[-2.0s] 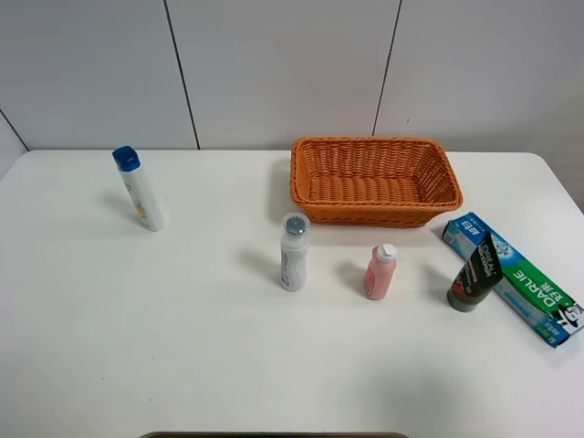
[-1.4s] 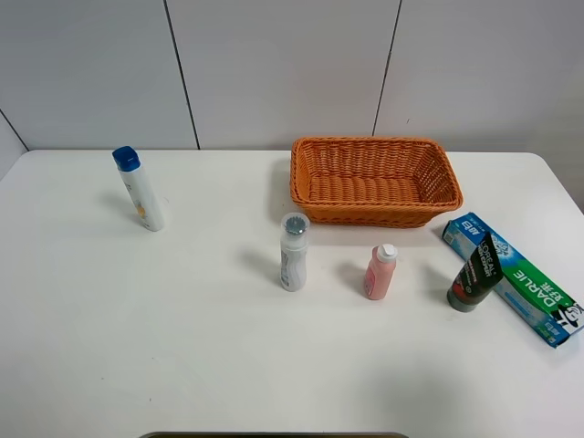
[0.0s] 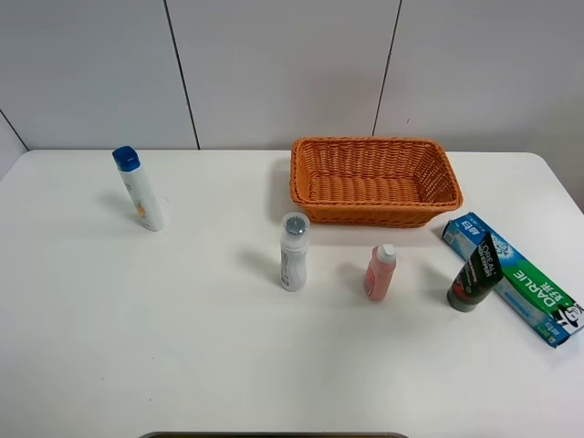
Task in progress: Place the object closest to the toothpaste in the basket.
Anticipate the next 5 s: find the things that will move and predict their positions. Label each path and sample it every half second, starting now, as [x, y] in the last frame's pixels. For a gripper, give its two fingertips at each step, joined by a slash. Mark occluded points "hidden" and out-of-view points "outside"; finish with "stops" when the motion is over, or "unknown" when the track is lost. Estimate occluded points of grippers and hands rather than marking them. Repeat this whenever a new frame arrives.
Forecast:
black L'Oreal tube: [475, 276] [475, 276] [475, 276] [475, 276] [475, 276] [475, 276] [475, 277] [471, 281] [474, 277] [482, 266] [488, 203]
black robot gripper: outside [535, 206]/[582, 214] [501, 235]/[566, 240] [483, 246]/[542, 249] [467, 260]/[520, 262] [454, 275]/[501, 276] [452, 275]/[493, 275] [461, 281]/[478, 276] [464, 278]/[482, 272] [472, 266]/[490, 261] [481, 199]/[499, 194]

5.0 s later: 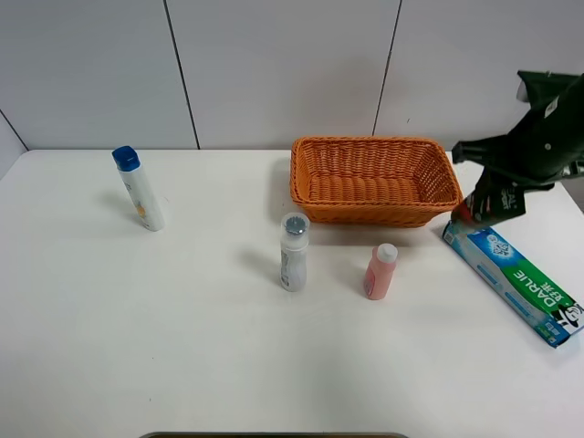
black L'Oreal tube: [488, 203] [473, 137] [441, 154] [418, 171] [421, 183] [430, 184] stops
black robot gripper: [481, 199]/[499, 194] [470, 126]/[486, 126] [436, 148]/[451, 148] [410, 164]/[428, 165] [410, 156]/[442, 161] [440, 130]/[482, 134] [496, 119]/[550, 121] outside outside outside outside

